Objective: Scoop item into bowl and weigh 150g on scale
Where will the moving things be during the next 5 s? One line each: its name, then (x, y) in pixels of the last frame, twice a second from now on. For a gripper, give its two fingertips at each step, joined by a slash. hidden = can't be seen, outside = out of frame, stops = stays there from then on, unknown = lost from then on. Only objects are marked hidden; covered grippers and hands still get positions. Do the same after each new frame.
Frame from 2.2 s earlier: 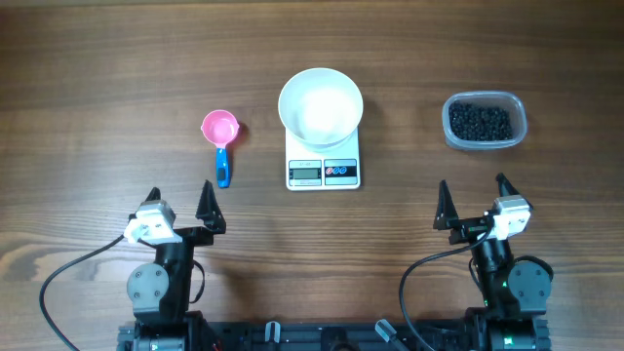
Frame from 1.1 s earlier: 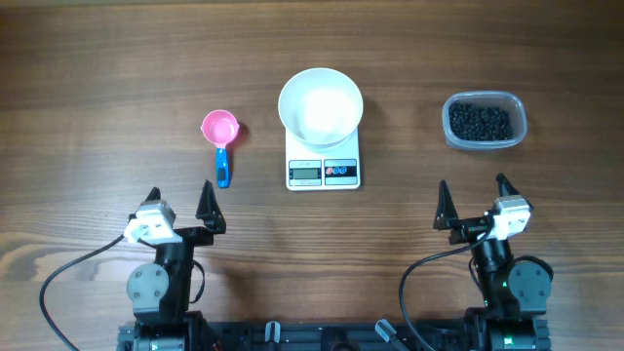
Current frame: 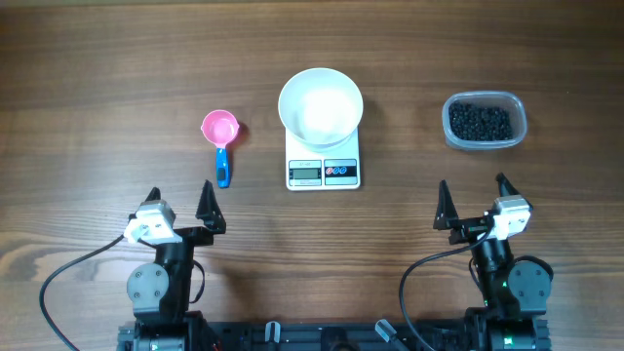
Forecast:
robot's left gripper: (156, 190)/(206, 184) (156, 190)/(206, 183) (156, 190)/(207, 184) (156, 190)/(206, 184) (156, 190)/(206, 184) (156, 190)/(206, 184) (144, 175)/(201, 173) (128, 90)/(188, 80) (191, 93)/(230, 80) (198, 112)/(237, 96) (213, 129)/(257, 122)

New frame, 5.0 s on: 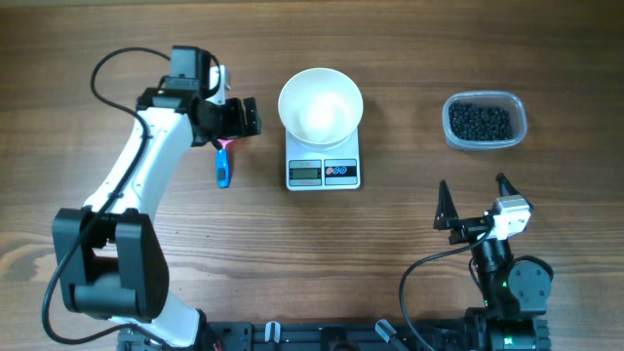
pink scoop with blue handle: (220, 141) (220, 141) (220, 141) (224, 140) (225, 140) (223, 139) (221, 138) (220, 137) (218, 135) (214, 135) (205, 137)
robot's left gripper: (213, 129)/(257, 122) (206, 153)/(249, 144) (211, 166)/(245, 156) (217, 161)/(255, 149) (221, 151)/(239, 146) (222, 151)/(234, 147) (226, 148)/(231, 147) (228, 147)/(229, 147) (208, 154)/(248, 141) (214, 156)/(233, 149) (191, 162)/(224, 152)

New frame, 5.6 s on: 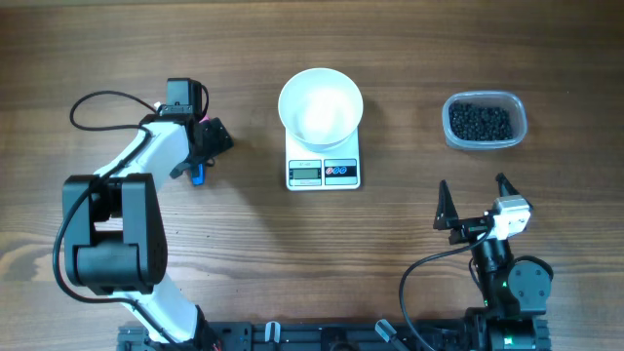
pink scoop with blue handle: (195, 139) (196, 139) (197, 138) (197, 138) (196, 117) (193, 44) (221, 38) (242, 38) (248, 35) (259, 37) (268, 41)
robot's left gripper: (178, 162)/(214, 142) (187, 156)/(206, 148) (189, 155)/(202, 151) (192, 154)/(199, 152) (195, 136)/(201, 133) (208, 59)/(212, 54) (239, 53)/(240, 47) (262, 51)/(263, 44) (266, 46)/(266, 39) (275, 50)/(274, 42) (286, 56)/(286, 48)
robot's right gripper: (443, 182)/(497, 175) (443, 182)/(497, 175) (443, 182)/(497, 175) (443, 182)/(497, 175) (443, 182)/(497, 175) (443, 182)/(497, 175) (444, 182)/(497, 175) (448, 177)/(498, 170) (448, 130)/(501, 111) (384, 83)/(395, 65) (366, 86)/(370, 85)

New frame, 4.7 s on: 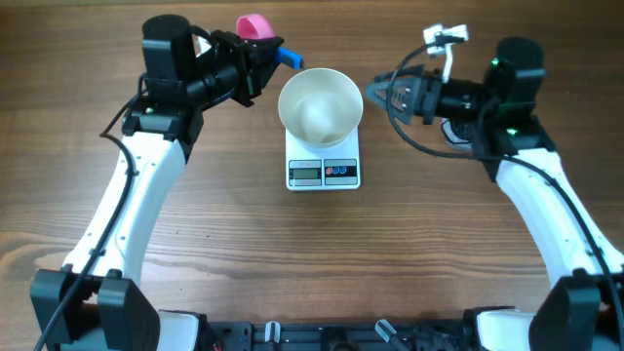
pink scoop with blue handle: (265, 39) (270, 43) (268, 49) (268, 52) (277, 56) (290, 59) (300, 58) stops
robot's left gripper: (283, 53)/(282, 45) (287, 56)/(286, 49) (284, 63)/(284, 56) (284, 65)/(284, 57) (294, 68)/(294, 61) (305, 71)/(305, 63) (316, 69)/(316, 61) stops
robot's right gripper: (366, 91)/(373, 83) (367, 81)/(372, 80) (365, 70)/(386, 76) (353, 52)/(393, 52) (335, 64)/(353, 64) (305, 76)/(323, 75) (313, 71)/(320, 71) (314, 68)/(323, 70) (314, 68)/(324, 70) (313, 70)/(322, 70) (316, 71)/(318, 71)

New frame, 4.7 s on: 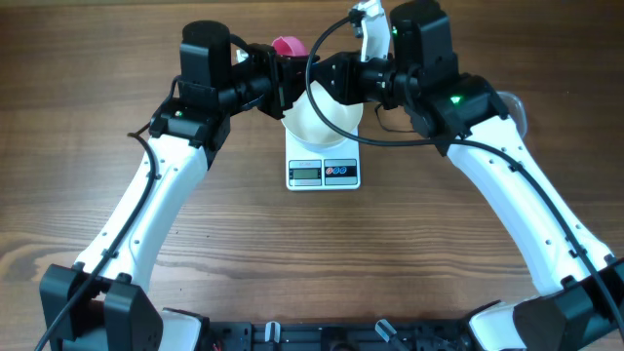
pink scoop with blue handle: (298, 60) (298, 60) (329, 64) (495, 55) (504, 101) (502, 109) (495, 112) (496, 111) (490, 114) (498, 115) (504, 117)
robot's left gripper: (317, 69)/(317, 62) (318, 72)/(317, 60) (311, 76)/(330, 41) (307, 72)/(334, 53) (303, 78)/(335, 68) stops
robot's right gripper: (314, 70)/(321, 70) (317, 71)/(319, 71) (347, 65)/(349, 65) (505, 58)/(507, 58) (507, 92)/(510, 93) (505, 99)/(507, 100) (491, 102)/(493, 102) (498, 97)/(500, 97) (483, 104)/(485, 105) (517, 102)/(519, 103) (511, 112)/(531, 120)

